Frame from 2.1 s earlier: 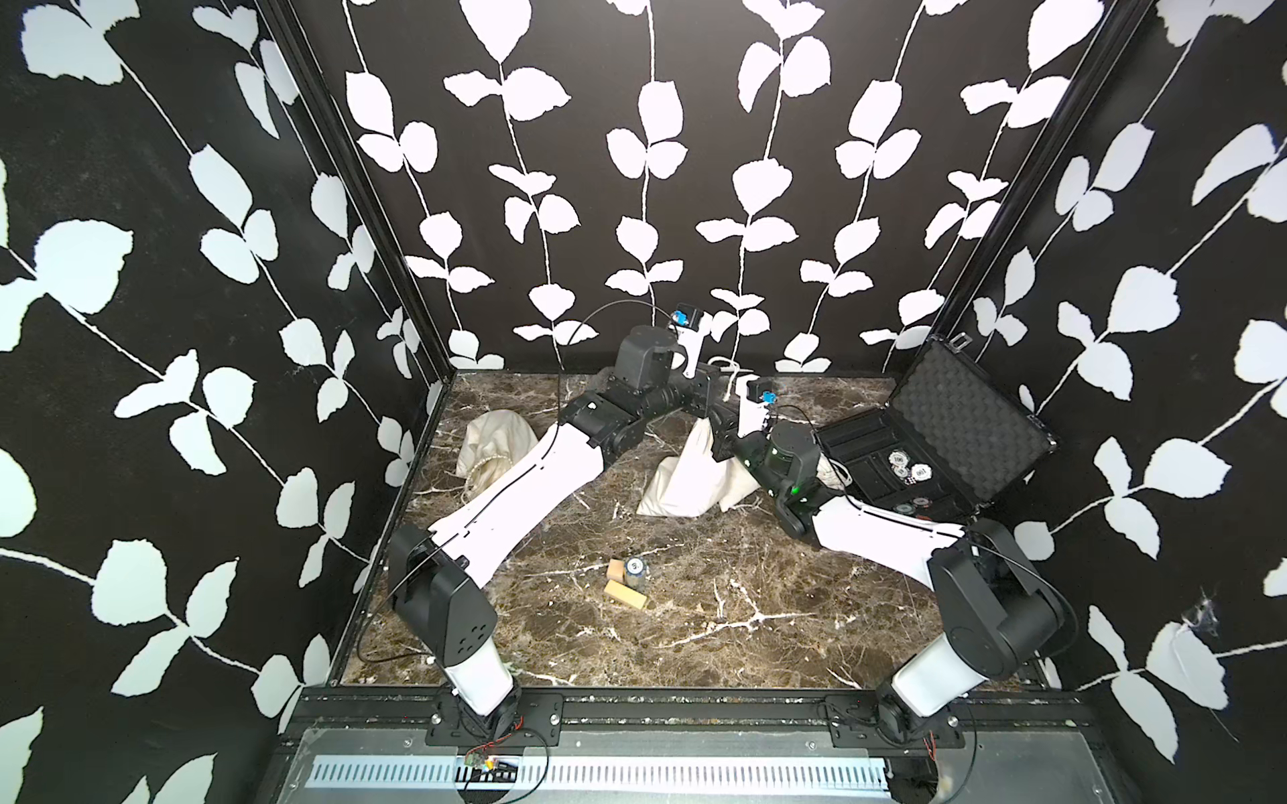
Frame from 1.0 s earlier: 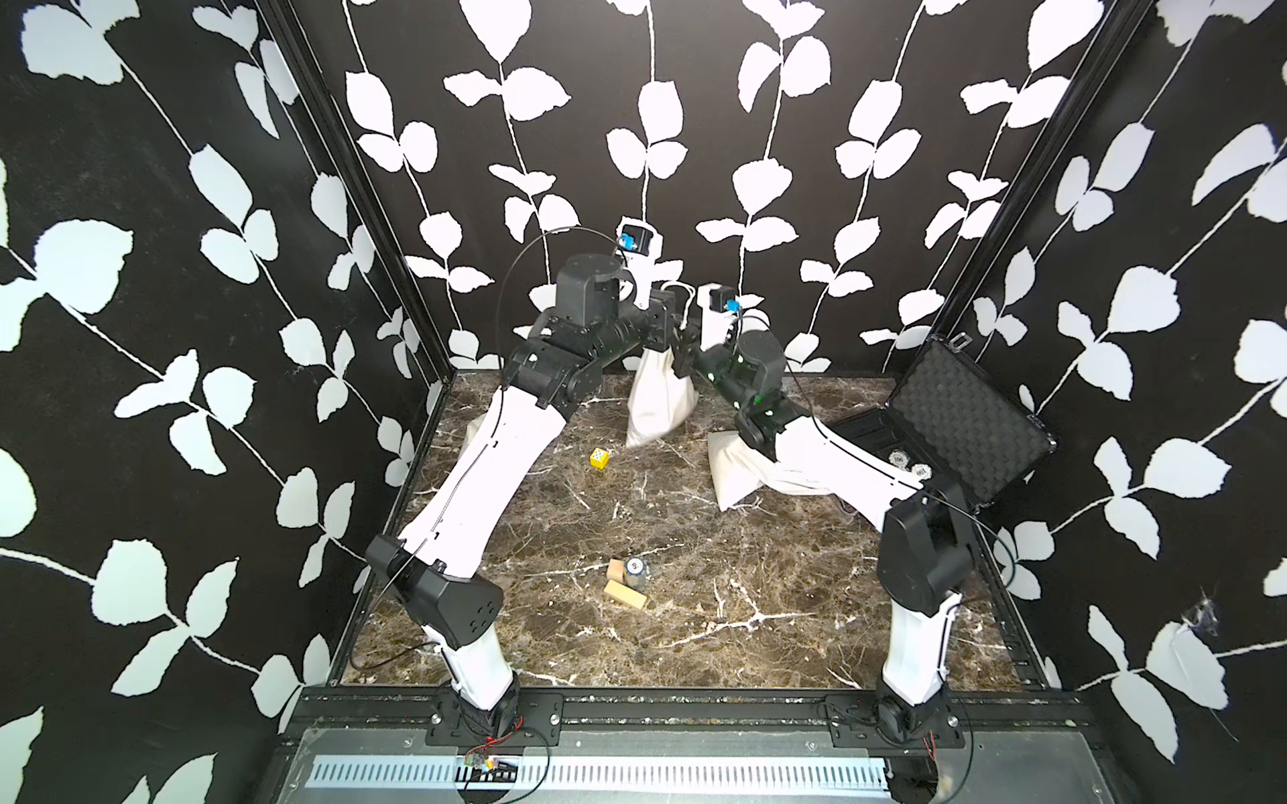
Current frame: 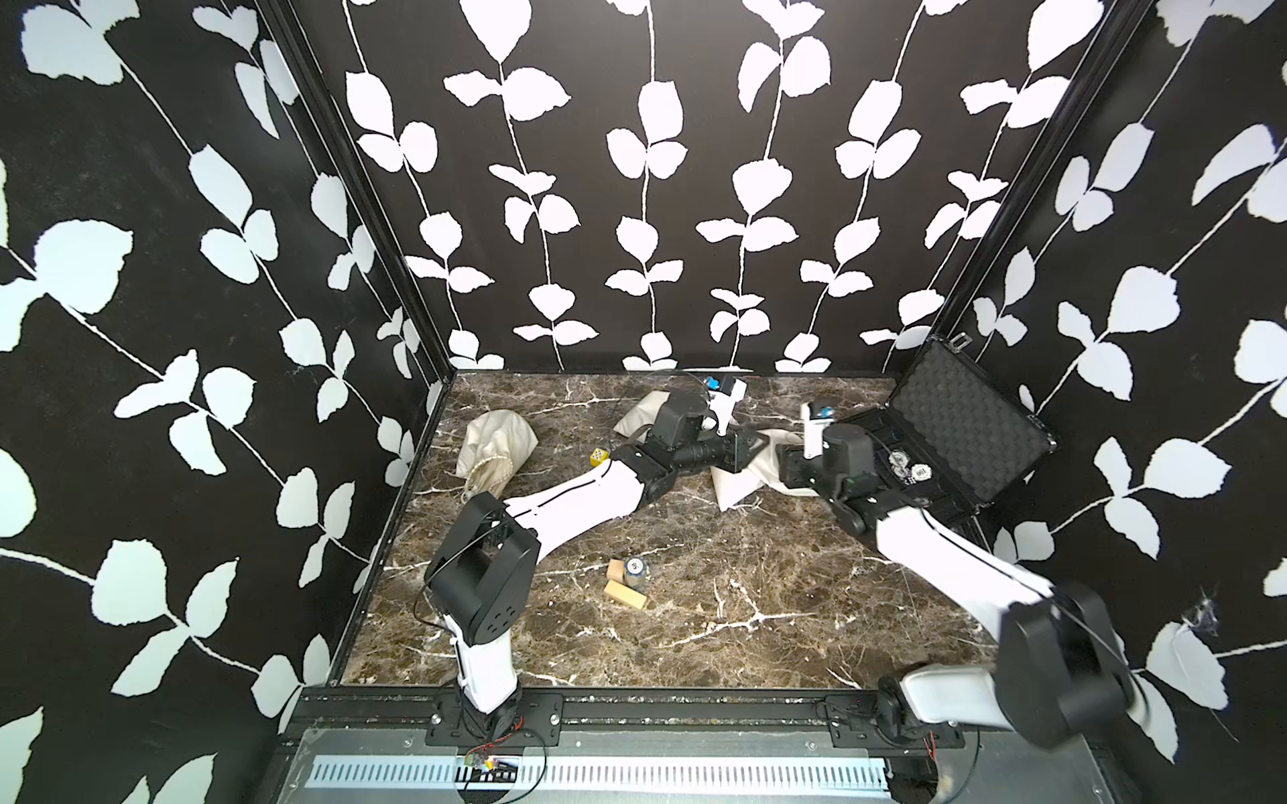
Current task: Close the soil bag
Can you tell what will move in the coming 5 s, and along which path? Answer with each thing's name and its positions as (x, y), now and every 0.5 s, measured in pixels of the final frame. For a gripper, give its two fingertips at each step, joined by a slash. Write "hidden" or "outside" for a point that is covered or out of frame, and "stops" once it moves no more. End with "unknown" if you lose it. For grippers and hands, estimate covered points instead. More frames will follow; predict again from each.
cream cloth drawstring bag: (493, 450) (493, 450) (493, 450) (499, 456) (603, 484) (674, 467) (684, 474) stops
robot's left gripper: (756, 436)/(767, 439) (598, 412)/(650, 420) (466, 452)/(520, 460) (525, 460)/(526, 460) (592, 416)/(593, 416) (693, 443)/(694, 443) (714, 433)/(716, 433) (701, 424)/(720, 426) (659, 437)/(683, 448) (714, 456)/(727, 463) (715, 455)/(725, 460)
robot's right gripper: (777, 448)/(805, 446) (797, 461)/(849, 459) (796, 463)/(848, 460) (796, 468)/(847, 465) (787, 469)/(837, 461) (739, 489)/(779, 470) (705, 480)/(729, 466) (718, 466)/(719, 466) (708, 459)/(711, 456) (721, 473)/(733, 460) (723, 476)/(735, 464)

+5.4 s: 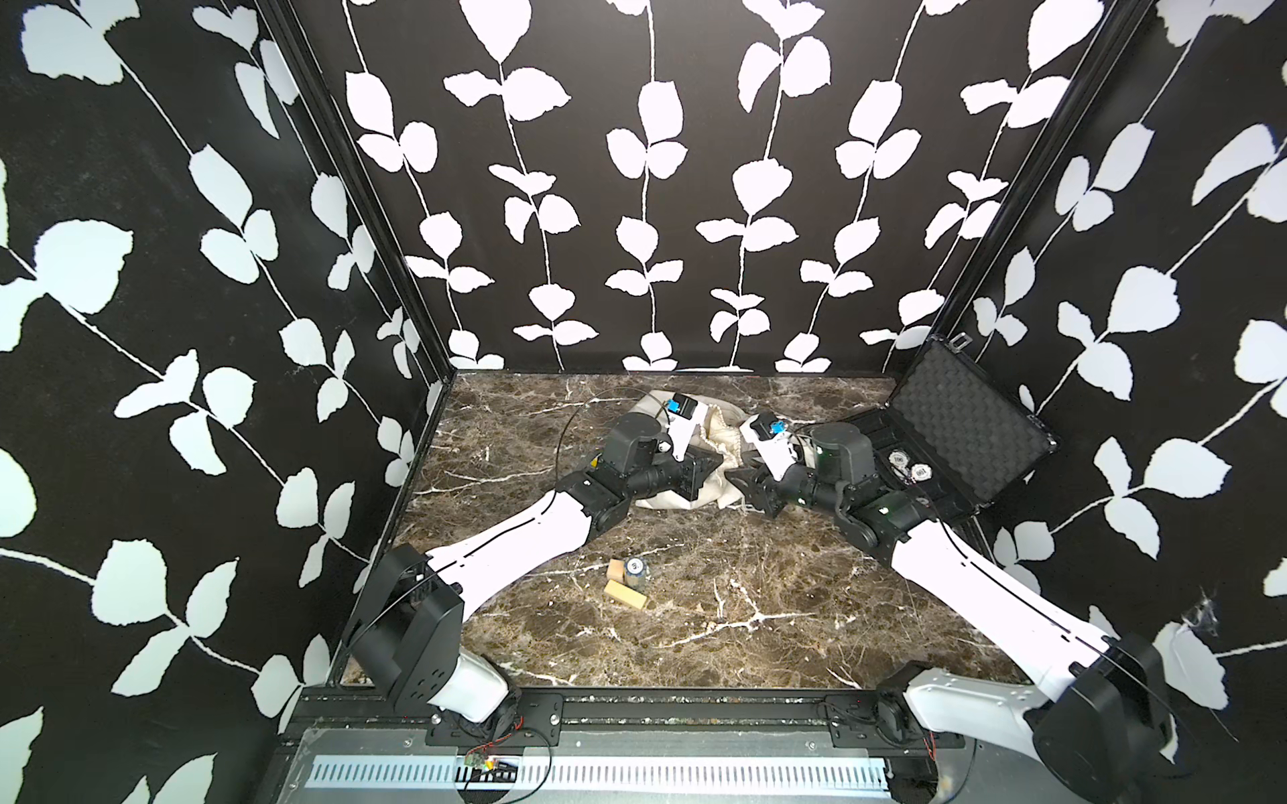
cream cloth drawstring bag: (688, 472) (690, 472) (690, 469) (680, 466) (677, 462) (690, 480) (696, 486) (683, 486) (679, 487) (701, 491) (714, 504)
robot's left gripper: (722, 460)/(723, 460) (714, 447)/(715, 447) (696, 394)/(696, 394) (706, 392)/(706, 392) (667, 367)/(668, 367) (667, 326)/(668, 326) (660, 325)/(661, 325) (664, 313)/(665, 313) (664, 311)/(665, 312) (626, 341)/(627, 342) (626, 329)/(627, 329)
robot's right gripper: (725, 475)/(740, 459) (731, 460)/(740, 453) (726, 445)/(742, 434) (685, 414)/(698, 400) (684, 405)/(687, 403) (717, 387)/(725, 382) (709, 450)/(727, 440) (669, 415)/(702, 387) (659, 385)/(675, 375) (726, 417)/(732, 415) (714, 451)/(731, 441)

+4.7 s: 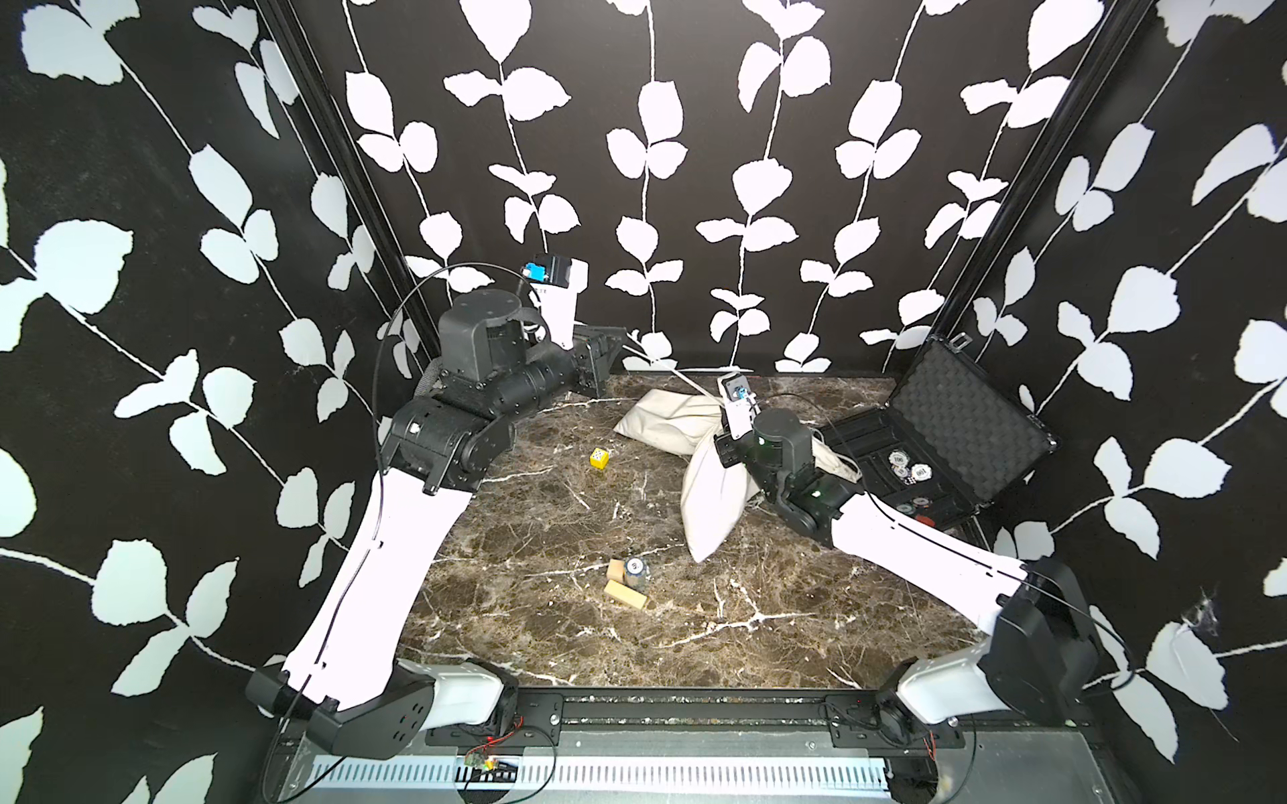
cream cloth drawstring bag: (714, 494) (709, 501) (691, 486) (690, 488) (694, 492) (696, 492) (702, 497) (708, 502) (709, 499) (706, 496) (671, 500)
robot's left gripper: (618, 330)/(619, 330) (649, 307)/(650, 307) (697, 287)/(697, 287) (674, 320)/(694, 328) (647, 419)/(684, 442) (685, 384)/(716, 406) (715, 418)/(717, 420) (725, 425)/(728, 427) (734, 423)/(741, 426) (715, 463)/(723, 466) (659, 463)/(665, 465)
robot's right gripper: (724, 410)/(732, 407) (700, 449)/(727, 432) (673, 374)/(704, 350) (686, 349)/(687, 348) (698, 351)/(699, 350) (701, 352)/(702, 352) (710, 367)/(711, 367) (736, 386)/(737, 386) (756, 386)/(757, 385) (801, 389)/(802, 389) (774, 416)/(775, 416)

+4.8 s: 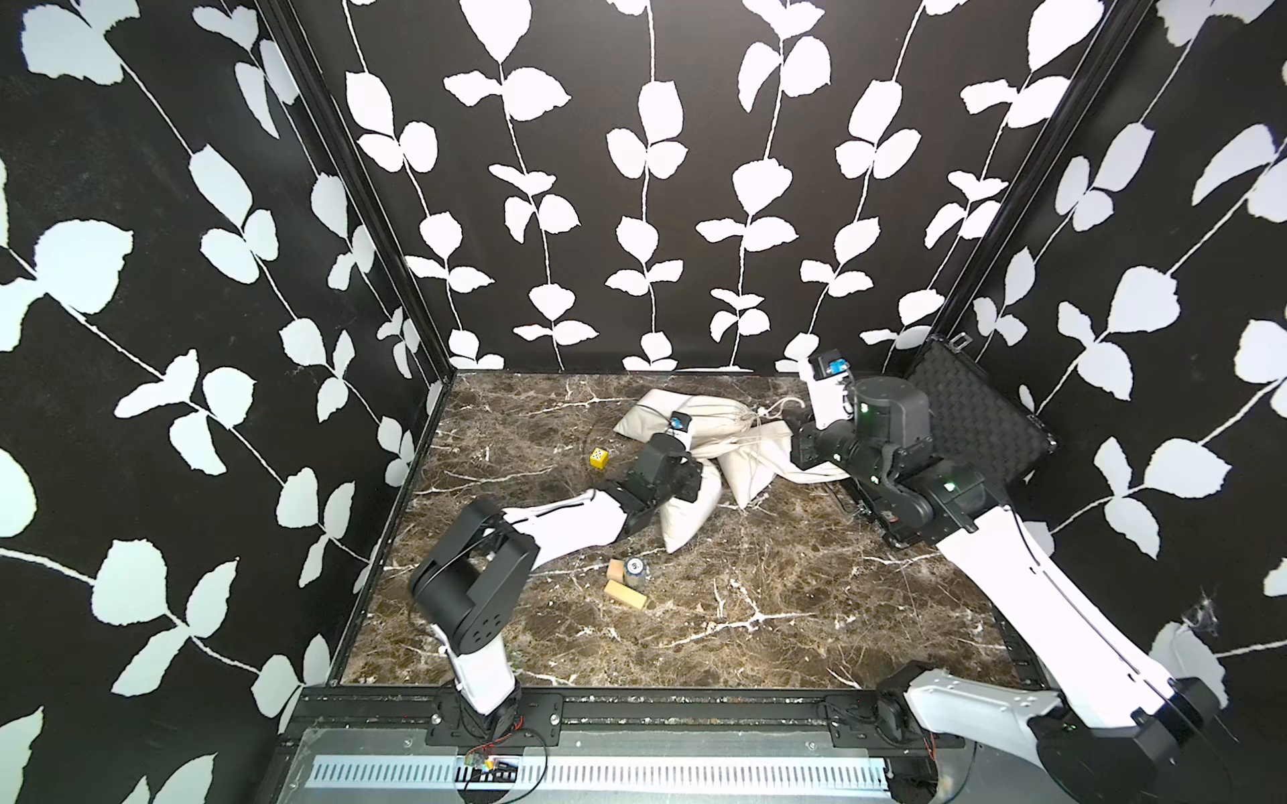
cream cloth drawstring bag: (688, 500) (646, 500) (666, 515) (676, 511) (678, 512) (681, 514) (656, 503) (638, 498) stops
robot's left gripper: (687, 464)/(688, 464) (627, 467)/(663, 480) (691, 441)/(727, 474) (749, 429)/(772, 459) (760, 446)/(761, 447) (738, 464)/(747, 471) (664, 467)/(684, 478) (614, 458)/(661, 474) (471, 485)/(525, 475) (497, 485)/(545, 487) (501, 475)/(548, 479)
robot's right gripper: (788, 410)/(789, 410) (777, 406)/(779, 406) (783, 392)/(784, 392) (787, 390)/(788, 389) (792, 400)/(793, 399) (819, 424)/(820, 424) (824, 476)/(825, 476) (848, 488)/(903, 496) (842, 500)/(894, 505) (830, 475)/(879, 476) (829, 482)/(877, 482)

